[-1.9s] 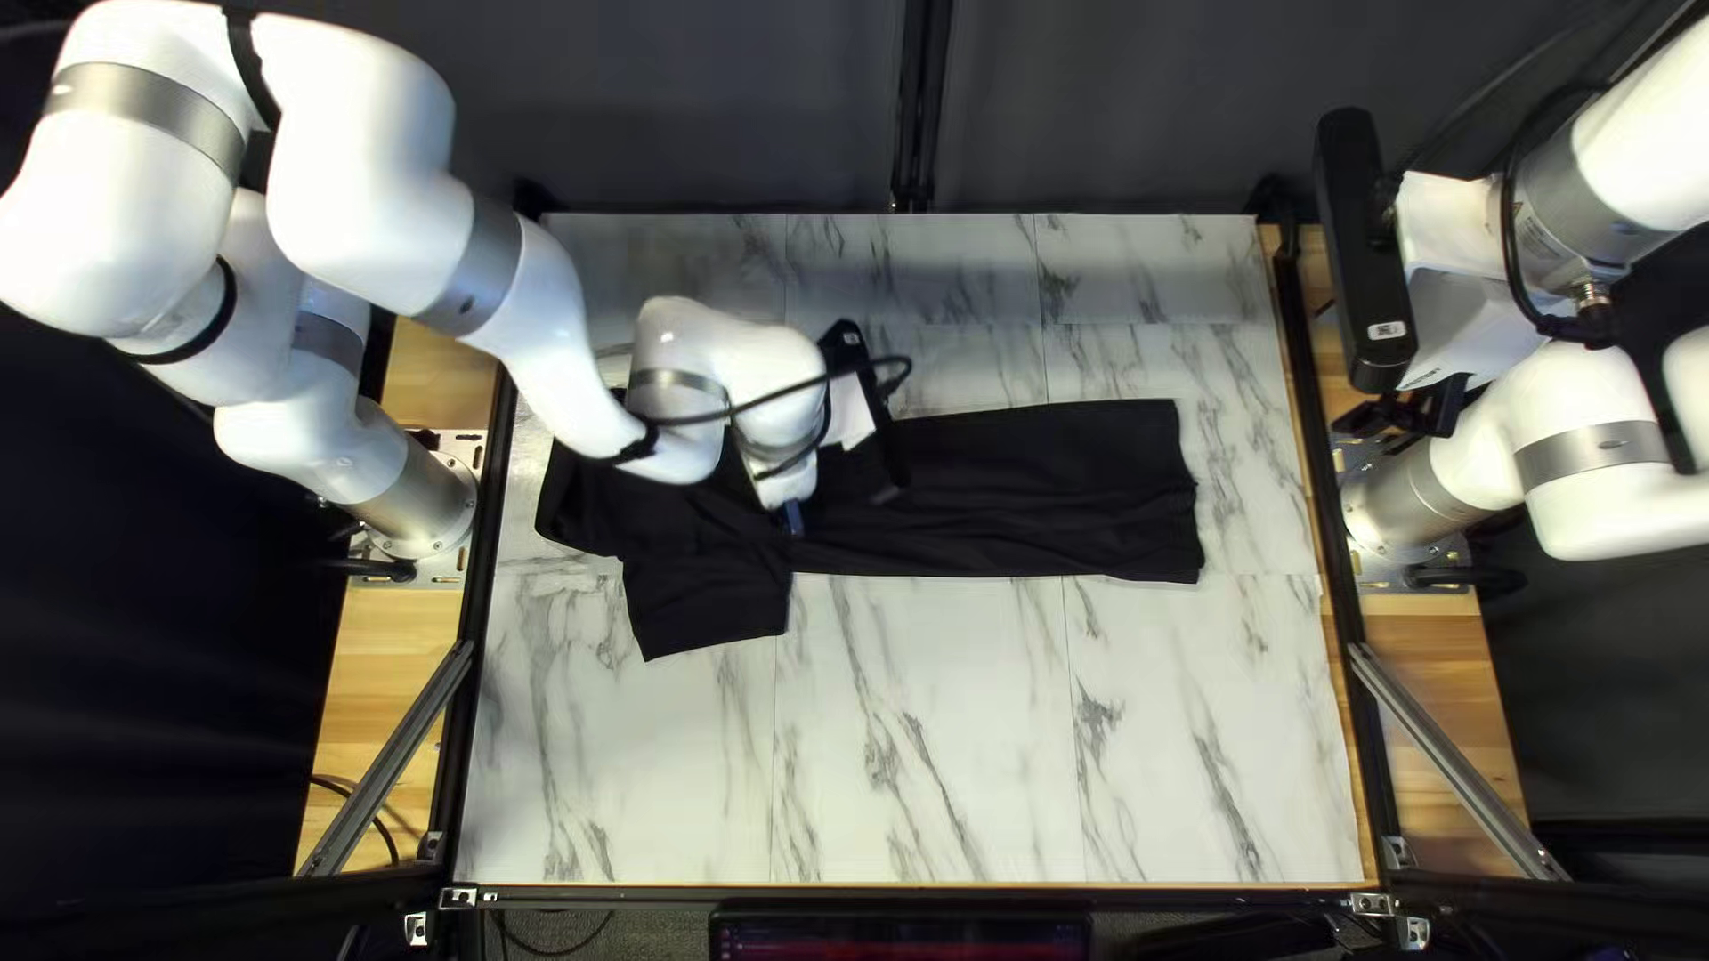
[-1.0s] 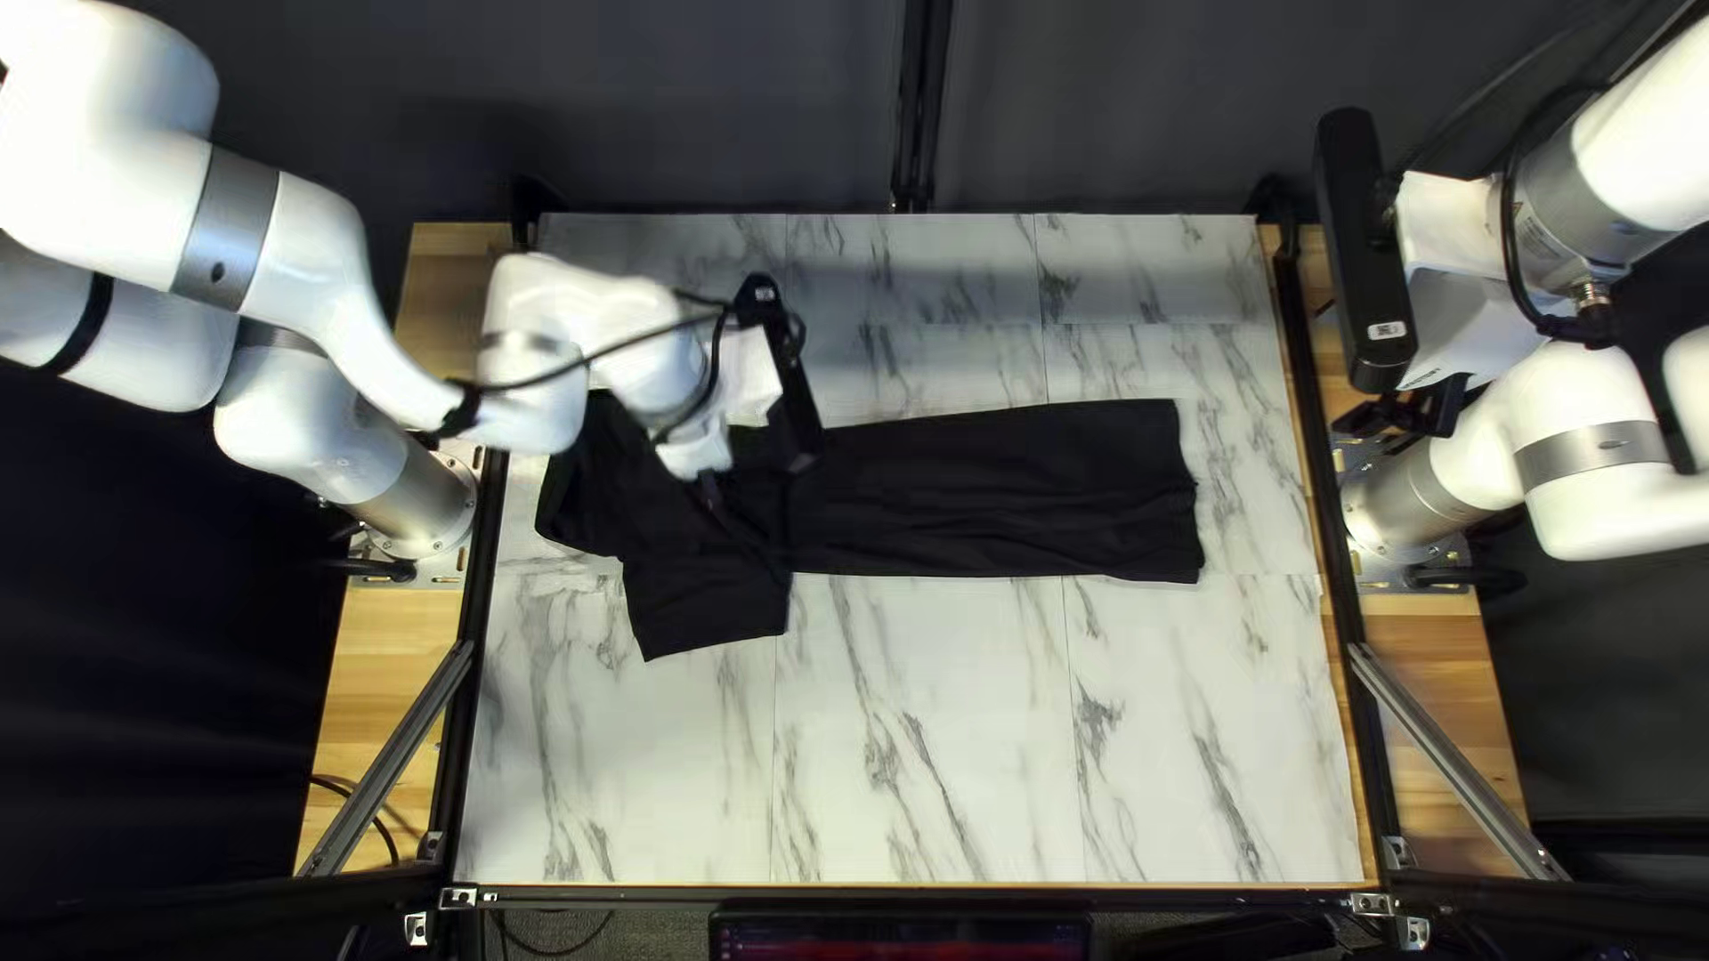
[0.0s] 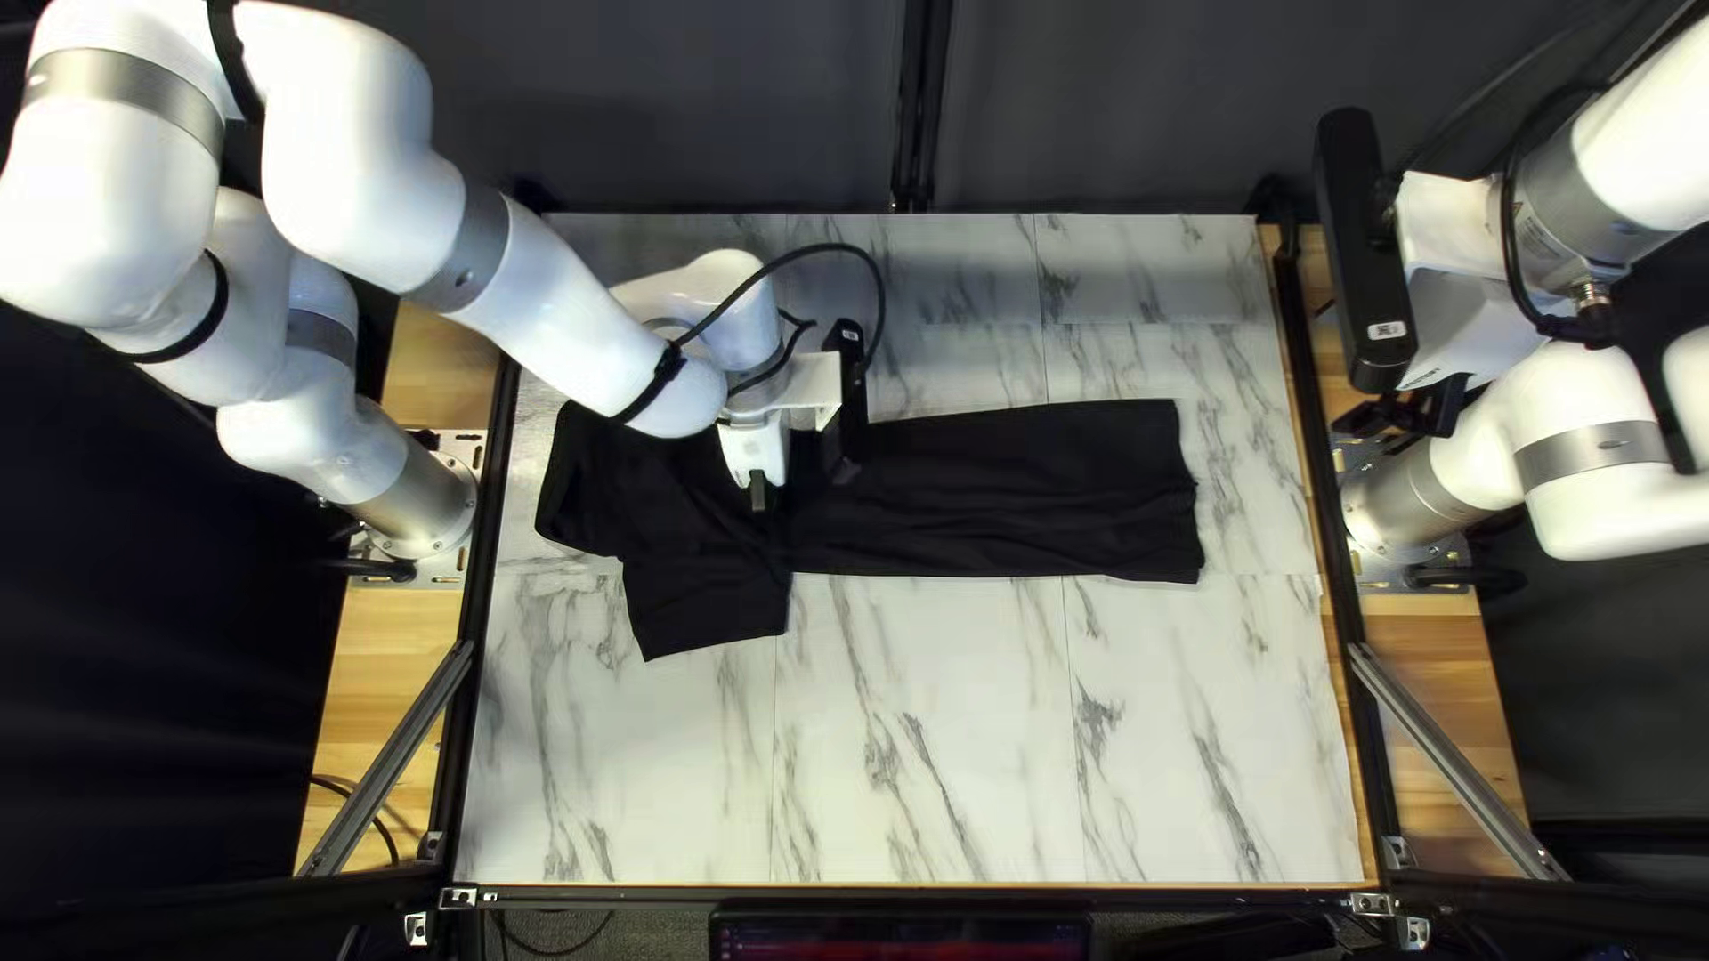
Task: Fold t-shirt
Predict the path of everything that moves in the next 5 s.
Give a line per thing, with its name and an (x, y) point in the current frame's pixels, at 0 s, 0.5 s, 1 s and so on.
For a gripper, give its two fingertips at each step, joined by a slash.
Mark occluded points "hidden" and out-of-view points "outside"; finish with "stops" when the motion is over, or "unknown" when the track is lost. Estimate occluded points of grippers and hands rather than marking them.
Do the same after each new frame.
left gripper: (758, 515)/(758, 480) (758, 520)/(758, 485) (758, 522)/(758, 487) (757, 518)/(757, 484) (756, 515)/(756, 480) (729, 507)/(731, 473) (654, 493)/(661, 458) (590, 479)/(603, 445) (546, 467)/(563, 436) (537, 457)/(553, 432) (552, 450)/(563, 432)

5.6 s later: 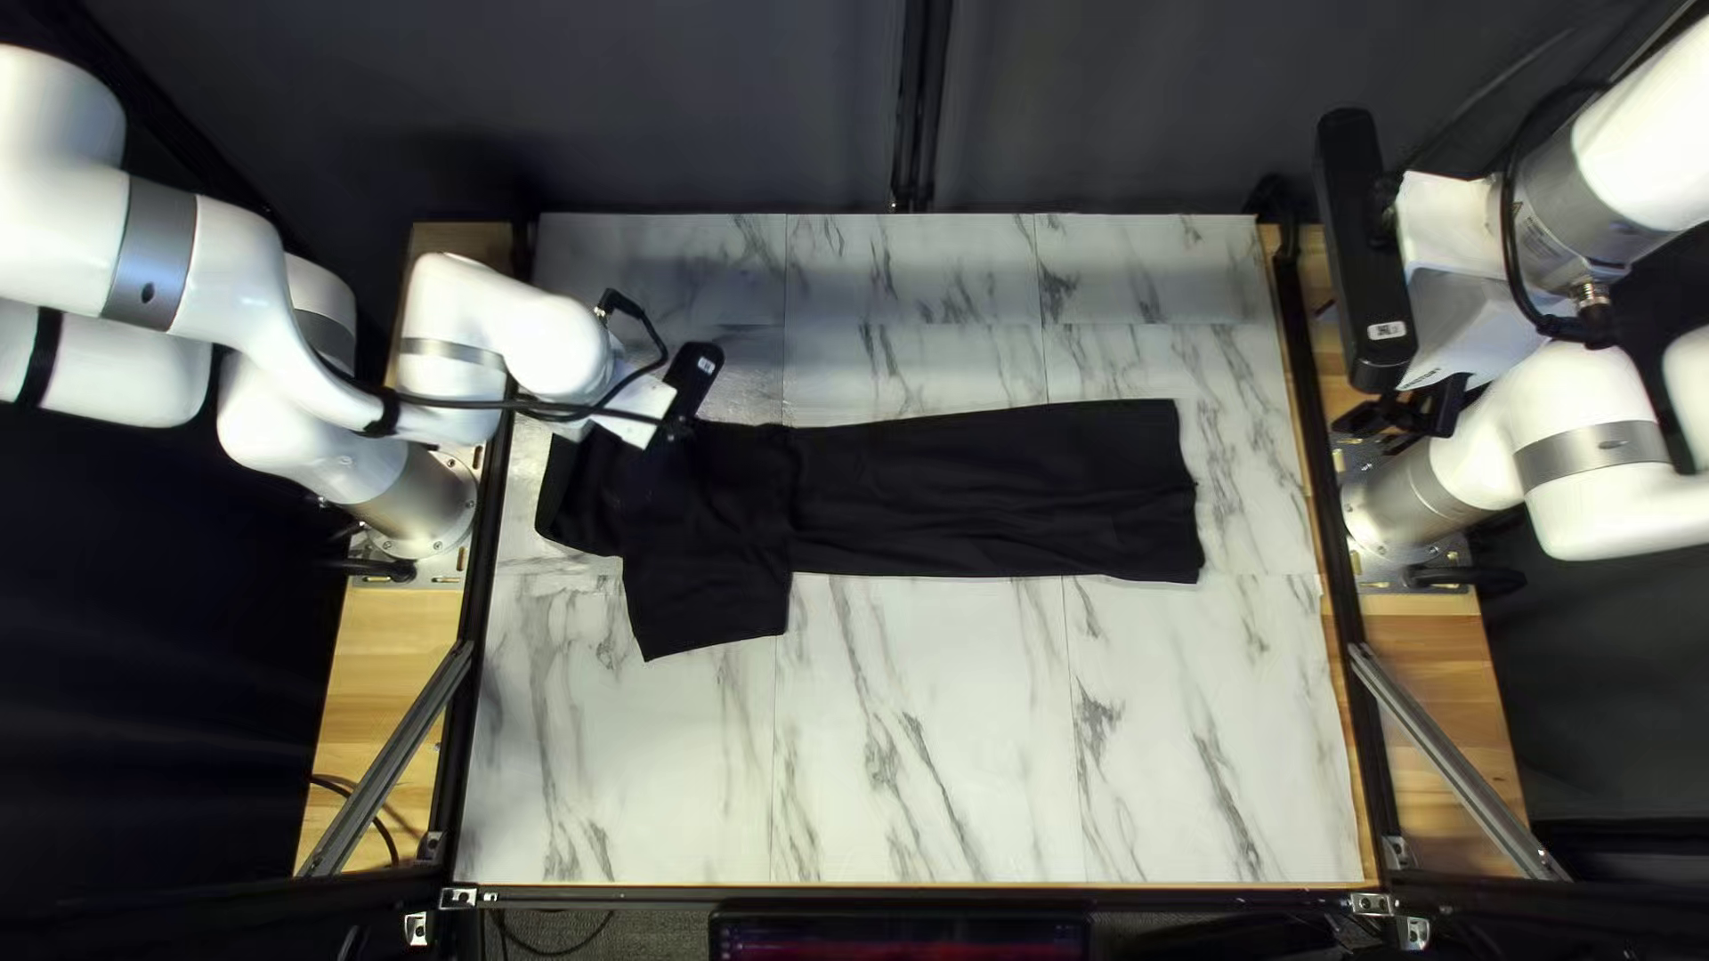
black t-shirt: (849, 507) (836, 494) (830, 490) (828, 488) (827, 488) (825, 485) (821, 482) stops
left gripper: (569, 440)/(574, 432) (566, 412)/(570, 404) (565, 409)/(567, 401) (564, 410)/(567, 401) (566, 403)/(569, 395) (568, 383)/(570, 375) (569, 363)/(571, 354) (571, 343)/(571, 334) (589, 371)/(586, 341) (611, 479)/(613, 444) (609, 547)/(619, 515)

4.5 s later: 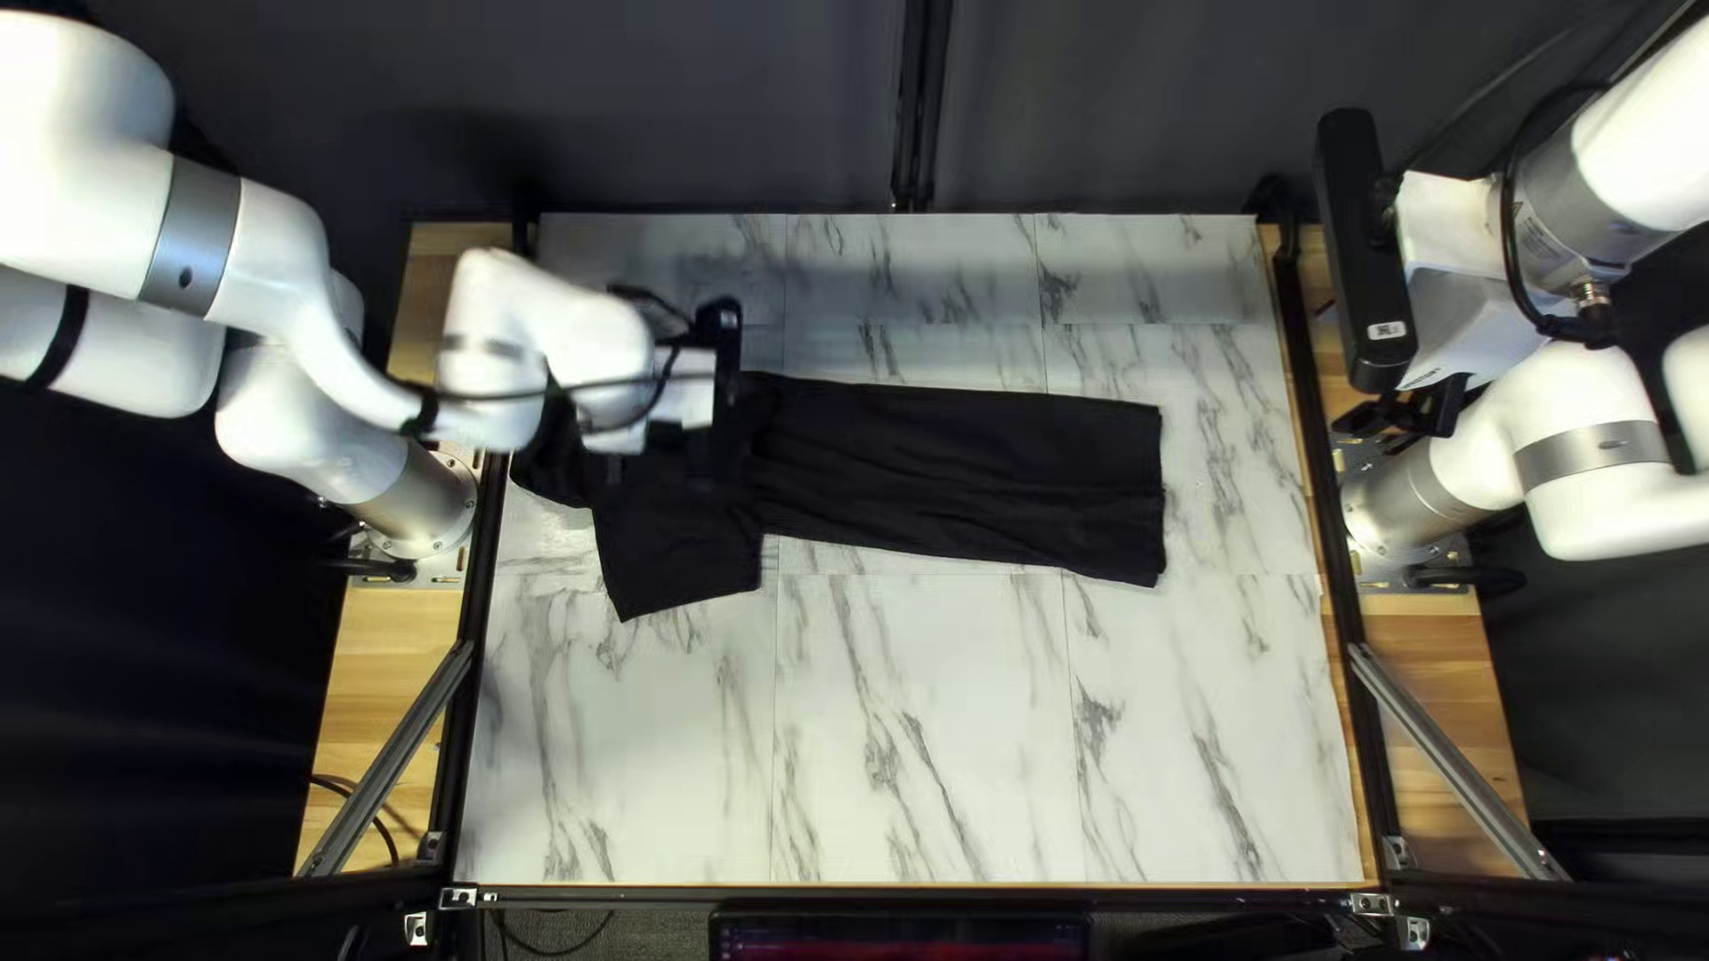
left gripper: (611, 483)/(614, 448) (609, 550)/(619, 518) (616, 540)/(629, 508) (632, 549)/(653, 523) (644, 555)/(659, 535) (655, 560)/(664, 548) (660, 525)/(665, 517) (653, 428)/(658, 420) (635, 400)/(638, 392) (644, 365)/(646, 357) (645, 386)/(648, 378)

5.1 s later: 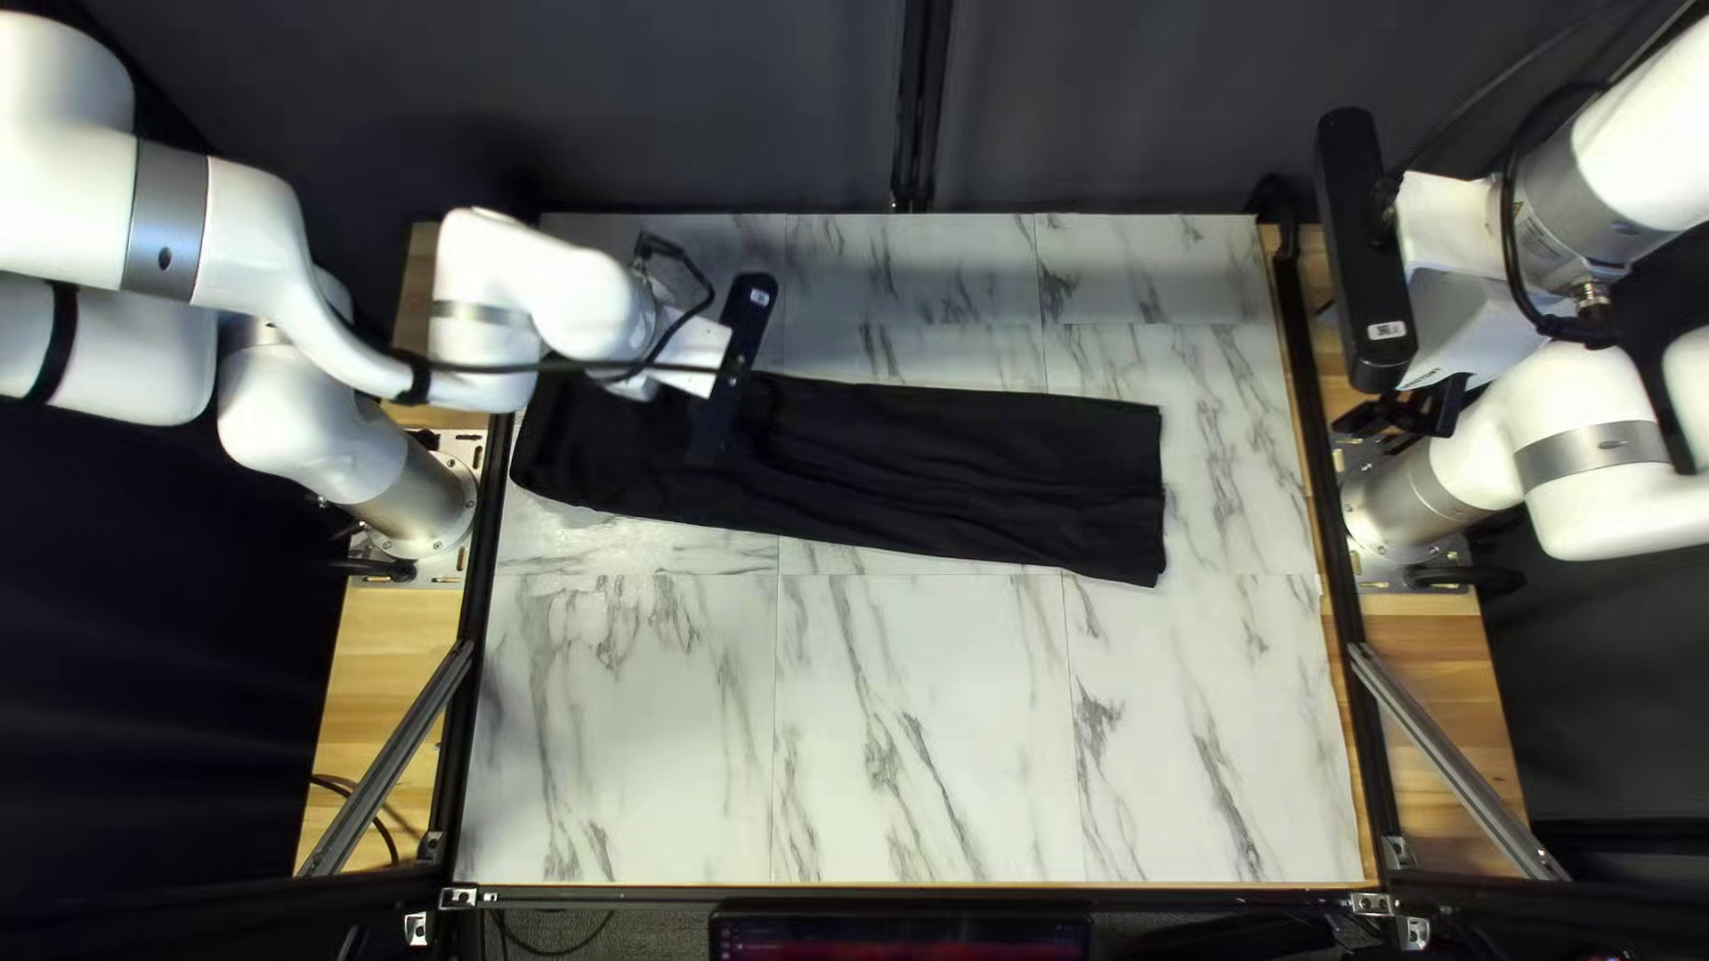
left gripper: (644, 398)/(646, 390) (644, 459)/(646, 451) (665, 462)/(667, 454) (648, 483)/(651, 472) (643, 503)/(646, 491) (641, 544)/(646, 507) (639, 527)/(644, 492) (656, 495)/(660, 473) (688, 457)/(690, 449) (705, 501)/(708, 493) (710, 540)/(714, 527)

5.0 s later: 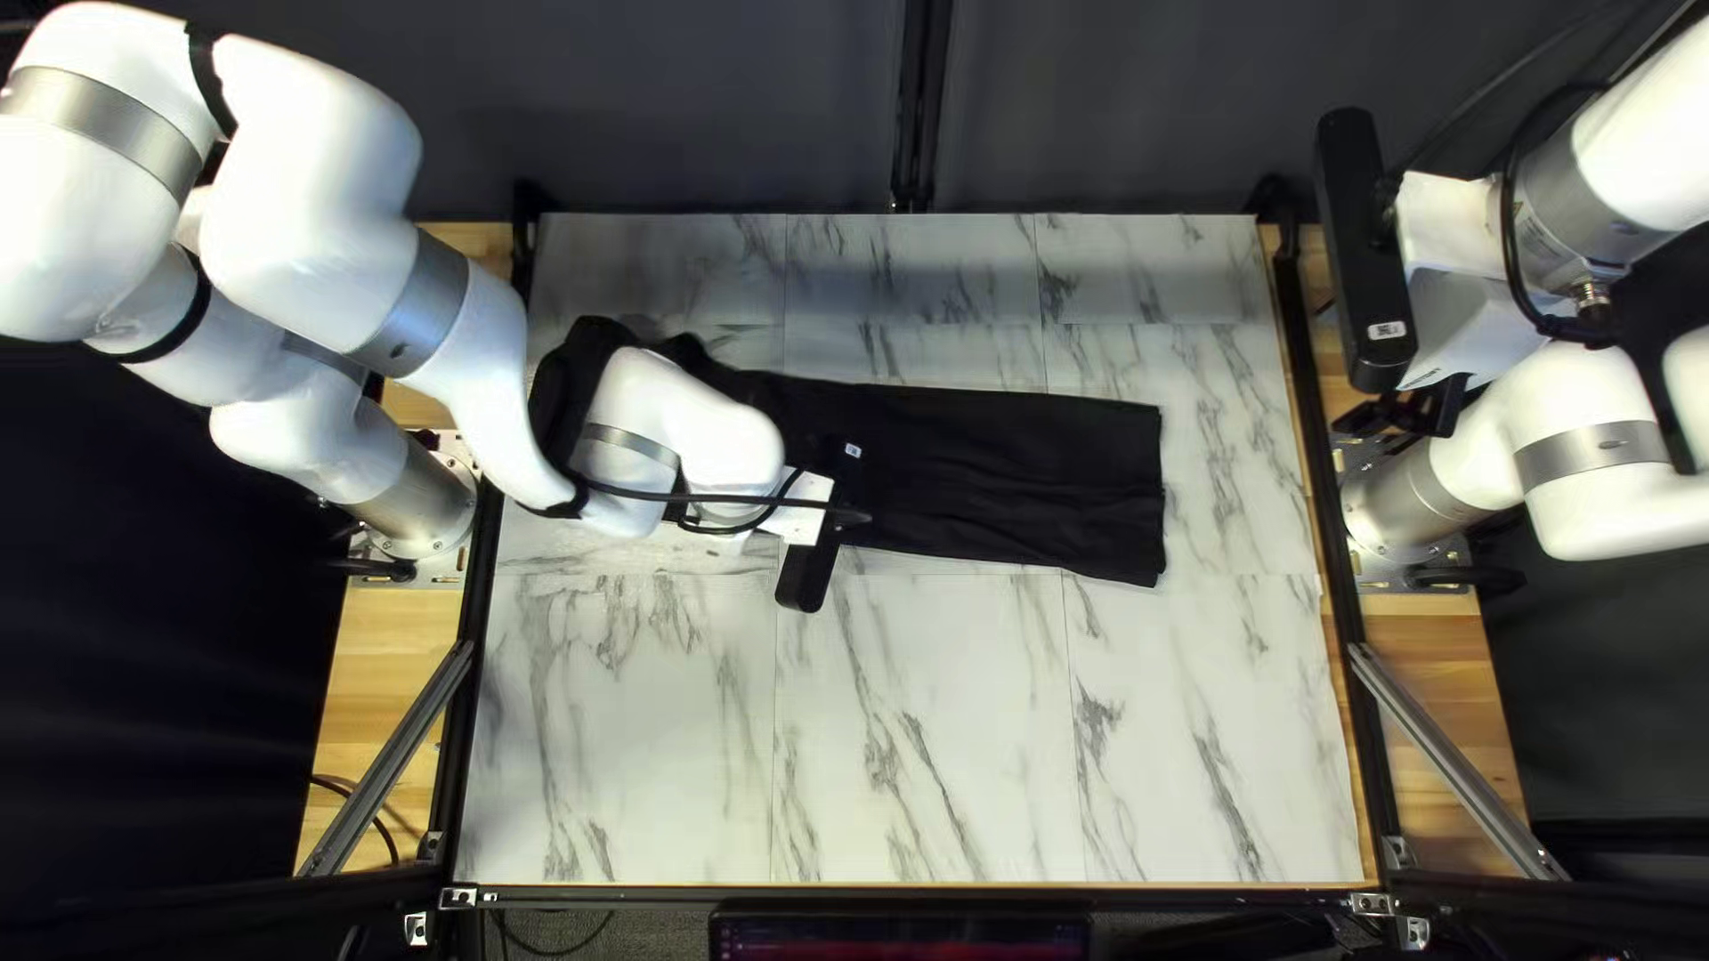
left gripper: (710, 537)/(713, 529) (654, 528)/(663, 495) (617, 508)/(624, 473) (623, 503)/(623, 469) (628, 499)/(624, 465) (634, 495)/(627, 461) (639, 490)/(633, 466) (643, 483)/(640, 471) (642, 488)/(637, 467) (644, 501)/(636, 467) (644, 484)/(638, 458)

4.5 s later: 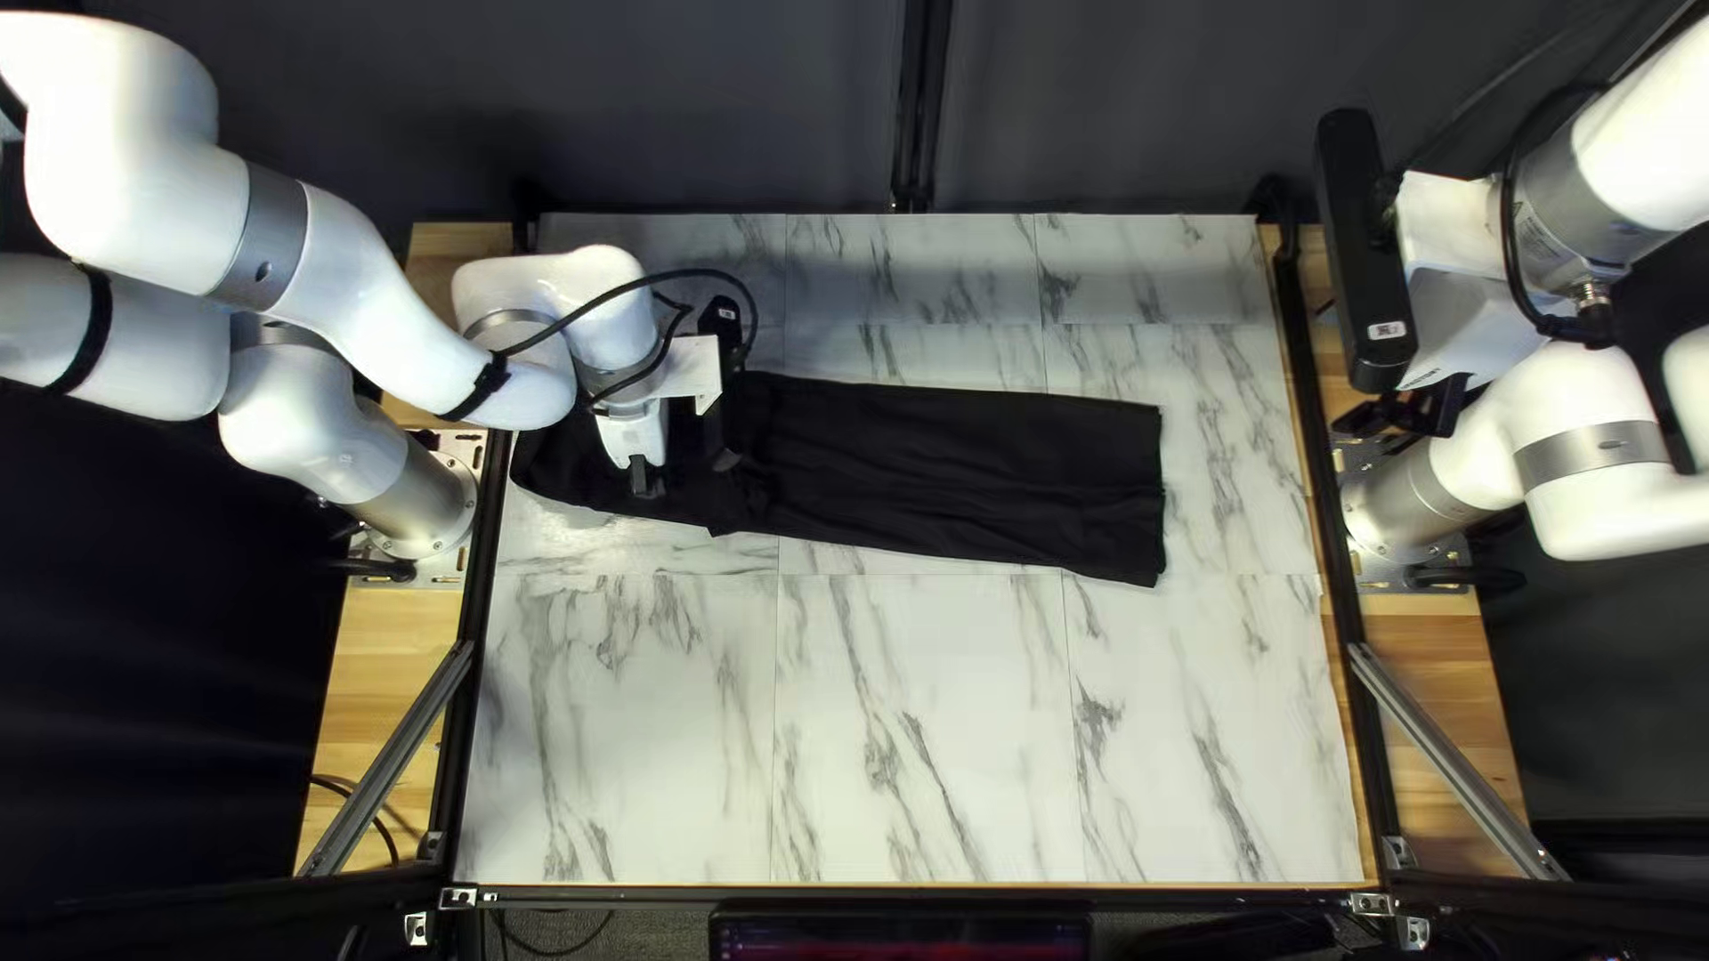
left gripper: (644, 502)/(636, 467) (644, 483)/(638, 458) (645, 465)/(641, 448) (646, 447)/(644, 438) (644, 503)/(644, 495) (630, 521)/(628, 504) (603, 507)/(598, 473) (619, 464)/(621, 429) (620, 464)/(622, 430) (605, 483)/(607, 450) (591, 502)/(591, 470)

